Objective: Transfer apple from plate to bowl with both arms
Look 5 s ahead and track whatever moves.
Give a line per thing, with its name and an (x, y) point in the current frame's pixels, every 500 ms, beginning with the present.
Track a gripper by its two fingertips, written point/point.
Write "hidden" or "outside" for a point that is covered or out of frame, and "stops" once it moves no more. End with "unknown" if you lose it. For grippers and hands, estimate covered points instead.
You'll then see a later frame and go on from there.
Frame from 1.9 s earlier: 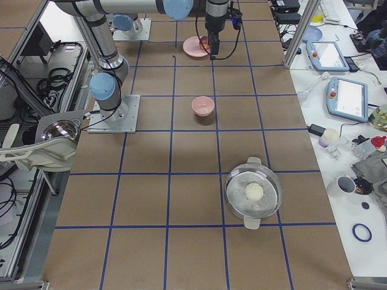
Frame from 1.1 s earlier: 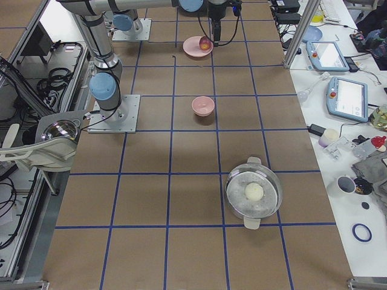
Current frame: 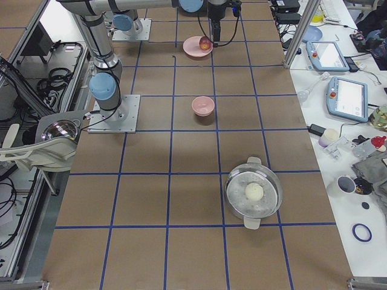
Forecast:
small pink bowl: (203, 106) (203, 106) (203, 106) (203, 106) (203, 106) (203, 106) (203, 106) (204, 104) (204, 100) (205, 97) (205, 90)
robot's left gripper: outside outside outside (214, 8)/(214, 16) (211, 27)/(211, 35) (208, 37)/(208, 44) (206, 42)/(206, 48) (210, 39)/(209, 45) stops
robot's right gripper: (214, 35)/(215, 47) (214, 35)/(215, 47) (215, 36)/(215, 47) (219, 51)/(219, 64) (216, 72)/(217, 87) (213, 92)/(214, 106) (211, 106)/(211, 120) (206, 110)/(206, 122) (204, 114)/(204, 118) (205, 113)/(205, 114) (208, 90)/(208, 91)

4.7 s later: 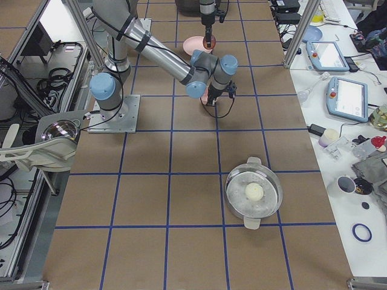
red apple: (209, 42) hidden hidden hidden hidden hidden (203, 68) (203, 70) (203, 72) stops
small pink bowl: (205, 95) (204, 85) (204, 74) stops
robot's left gripper: (211, 41)/(211, 46) (211, 40)/(211, 46) (210, 41)/(210, 46) (210, 43)/(210, 49) (209, 49)/(211, 54) (206, 58)/(209, 64) (203, 65)/(206, 71) (202, 68)/(205, 74) (208, 58)/(210, 64) (209, 31)/(208, 37) outside/(210, 3)
robot's right gripper: (208, 105)/(208, 106) (206, 81)/(205, 81) (203, 78)/(203, 79) (206, 72)/(205, 83) (214, 84)/(215, 96) (217, 79)/(218, 92) (222, 50)/(224, 64) (220, 41)/(222, 55) (217, 33)/(219, 46) (216, 38)/(217, 50) (220, 37)/(221, 49)

